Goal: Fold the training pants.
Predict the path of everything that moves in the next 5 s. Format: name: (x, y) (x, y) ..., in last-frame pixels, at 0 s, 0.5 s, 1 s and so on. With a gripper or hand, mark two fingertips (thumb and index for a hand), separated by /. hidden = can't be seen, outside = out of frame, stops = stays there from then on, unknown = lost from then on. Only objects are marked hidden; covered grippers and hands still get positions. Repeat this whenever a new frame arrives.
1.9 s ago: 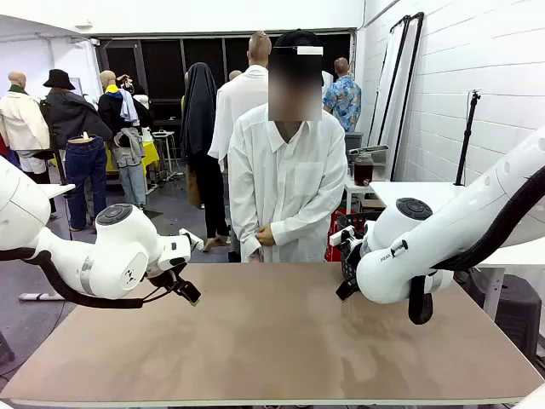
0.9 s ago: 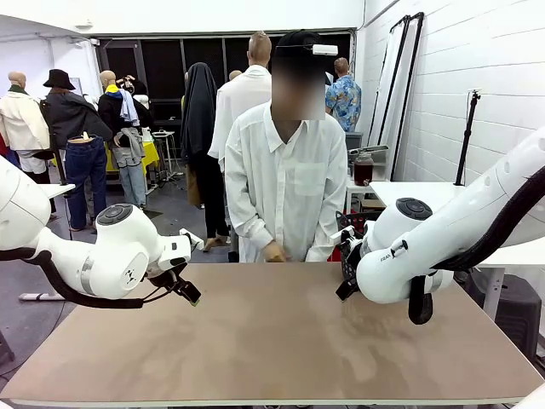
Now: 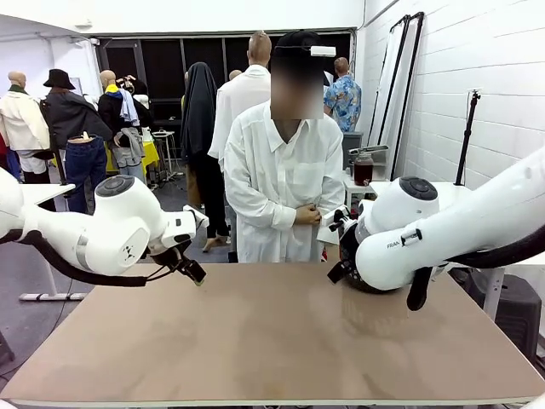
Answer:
gray training pants: (373, 260) (373, 260) (373, 260) (373, 260) (373, 260) (373, 260) (373, 260) (373, 260) (373, 240) (334, 141) (284, 109)
hand on the left: (317, 210)/(319, 220) (314, 207)/(315, 219) (252, 245)/(250, 254) (257, 257)/(252, 265) outside outside outside outside (369, 182)/(373, 187) (309, 90)/(308, 86) (259, 58)/(259, 49)
hand on the right: outside (290, 256)/(293, 268) (323, 247)/(324, 257) (323, 252)/(325, 262) outside outside outside outside outside outside (314, 171)/(311, 180)
robot's left gripper: (200, 283)/(177, 269) (203, 265)/(177, 252) (204, 255)/(179, 242) (204, 251)/(178, 238) stops
robot's right gripper: (354, 265)/(332, 281) (354, 254)/(331, 272) (353, 248)/(330, 266) (352, 242)/(330, 262) stops

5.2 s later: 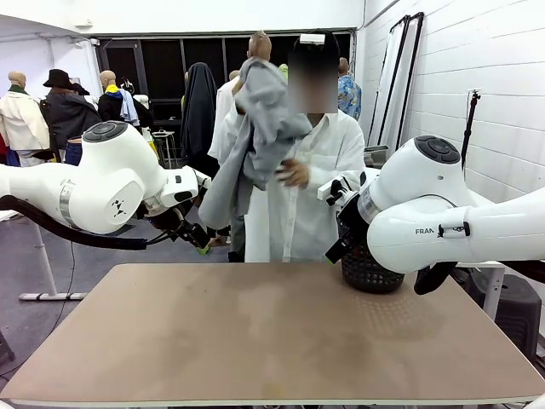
gray training pants: (258, 136) (247, 175) (250, 215) (259, 223) (255, 196) (245, 175) (243, 175) (259, 202) (261, 235) (263, 216) (265, 197)
hand on the left: (245, 81)/(249, 72) outside (210, 196)/(207, 205) (230, 209)/(224, 219) (216, 148)/(214, 160) (205, 84)/(203, 96) (209, 59)/(205, 70) (212, 100)/(209, 112) (213, 161)/(209, 171) (210, 128)/(204, 139) (206, 96)/(200, 108)
hand on the right: (282, 163)/(275, 171) (278, 188)/(272, 195) (291, 149)/(288, 155) (291, 134)/(286, 141) (298, 120)/(295, 129) (297, 114)/(296, 122) (295, 114)/(292, 122) (306, 129)/(303, 143) (297, 158)/(297, 170) (307, 135)/(307, 150) (317, 113)/(316, 131)

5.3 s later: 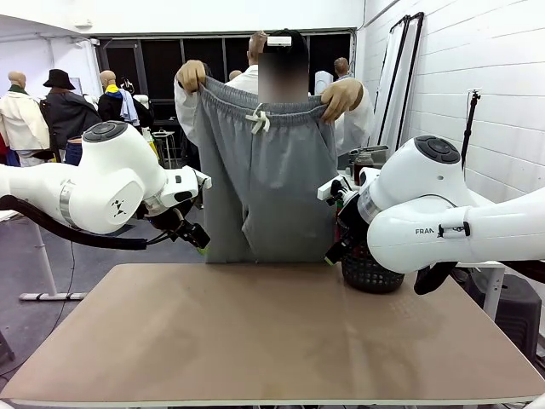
gray training pants: (267, 186) (274, 194) (281, 203) (284, 201) (287, 199) (283, 198) (270, 199) (258, 198) (254, 189) (249, 181) (244, 166)
hand on the left: (204, 77)/(197, 89) (226, 98)/(228, 101) (247, 120)/(259, 114) (250, 120)/(261, 117) (253, 120)/(263, 120) (255, 119)/(263, 123) (255, 117)/(260, 126) (255, 112)/(257, 125) (259, 93)/(259, 105) (263, 73)/(260, 85) (258, 46)/(252, 58)
hand on the right: (323, 99)/(322, 119) (306, 109)/(301, 124) (290, 118)/(280, 129) (298, 118)/(290, 128) (307, 118)/(300, 127) (305, 118)/(299, 127) (289, 118)/(281, 128) (276, 124)/(266, 134) (275, 151)/(264, 159) (273, 177)/(261, 184) (273, 209)/(262, 216)

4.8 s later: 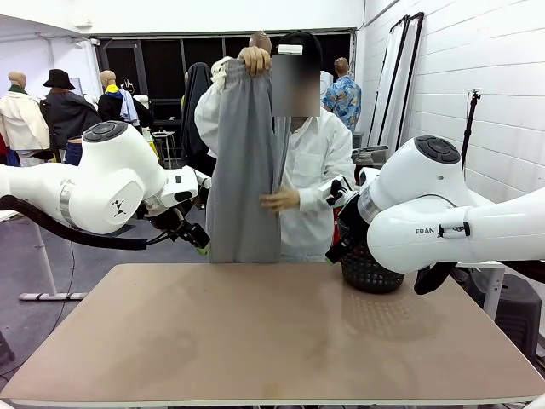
gray training pants: (247, 176) (242, 155) (242, 151) (244, 156) (246, 166) (248, 176) (252, 182) (255, 182) (252, 178) (246, 169) (241, 161)
hand on the left: (266, 61)/(261, 73) (250, 29)/(243, 41) (243, 21)/(236, 33) (239, 28)/(232, 42) (247, 49)/(240, 62) (255, 70)/(247, 82) (251, 87)/(248, 99) (236, 86)/(243, 89) (240, 75)/(241, 74) (248, 65)/(240, 79) (248, 48)/(238, 62)
hand on the right: (272, 193)/(260, 199) (275, 225)/(267, 235) (283, 222)/(280, 233) (291, 201)/(284, 205) (286, 162)/(278, 163) (280, 123)/(273, 121) (278, 99)/(270, 95) (273, 97)/(263, 93) (265, 105)/(254, 107) (267, 153)/(257, 159) (276, 218)/(264, 225)

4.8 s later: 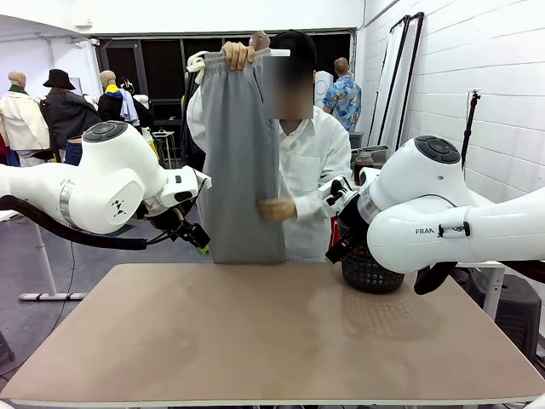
gray training pants: (241, 165) (240, 154) (242, 164) (246, 182) (251, 192) (256, 195) (259, 197) (260, 199) stops
hand on the left: (253, 55)/(243, 68) (242, 38)/(232, 52) (244, 55)/(235, 70) (253, 89)/(246, 103) (259, 113)/(255, 128) (265, 119)/(263, 134) (269, 121)/(267, 136) (273, 124)/(271, 140) (275, 127)/(274, 144) (280, 129)/(278, 145) (280, 130)/(279, 147)
hand on the right: (270, 201)/(258, 204) (284, 245)/(272, 255) (286, 251)/(277, 262) (290, 251)/(287, 261) (301, 253)/(311, 262) outside outside outside outside outside outside
robot's left gripper: (204, 251)/(178, 238) (204, 251)/(178, 238) (204, 251)/(178, 238) (204, 251)/(178, 238) (204, 251)/(178, 238) (203, 251)/(178, 238) (197, 255)/(176, 239) (197, 257)/(176, 240) (191, 256)/(175, 235) (178, 250)/(174, 224) (176, 244)/(173, 218)
robot's right gripper: (352, 241)/(329, 260) (352, 241)/(329, 260) (352, 241)/(329, 260) (352, 241)/(329, 260) (352, 241)/(329, 260) (352, 241)/(329, 260) (355, 240)/(333, 259) (355, 240)/(333, 259) (355, 234)/(337, 255) (351, 224)/(340, 249) (351, 222)/(342, 248)

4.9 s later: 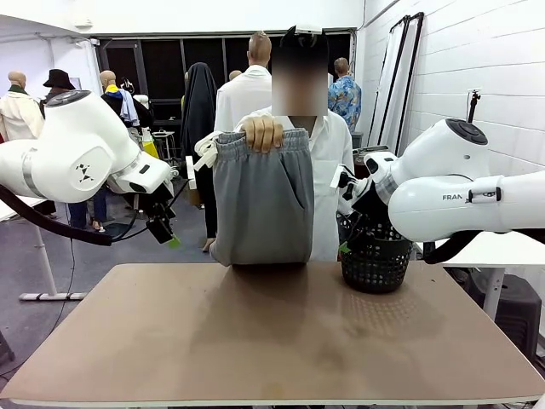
robot's left gripper: (176, 243)/(173, 217) (177, 240)/(176, 214) (181, 232)/(187, 205) (191, 220)/(196, 194) (192, 222)/(197, 195) (203, 220)/(209, 194) (209, 215)/(215, 189) (220, 214)/(225, 189) (227, 208)/(231, 183) (237, 205)/(241, 181) (241, 193)/(244, 169)
robot's right gripper: (351, 222)/(342, 248) (351, 221)/(343, 247) (344, 210)/(341, 238) (330, 200)/(329, 227) (331, 198)/(329, 226) (323, 191)/(321, 218) (318, 188)/(316, 213) (311, 184)/(310, 208) (302, 180)/(302, 205) (291, 178)/(292, 202) (283, 177)/(284, 201)

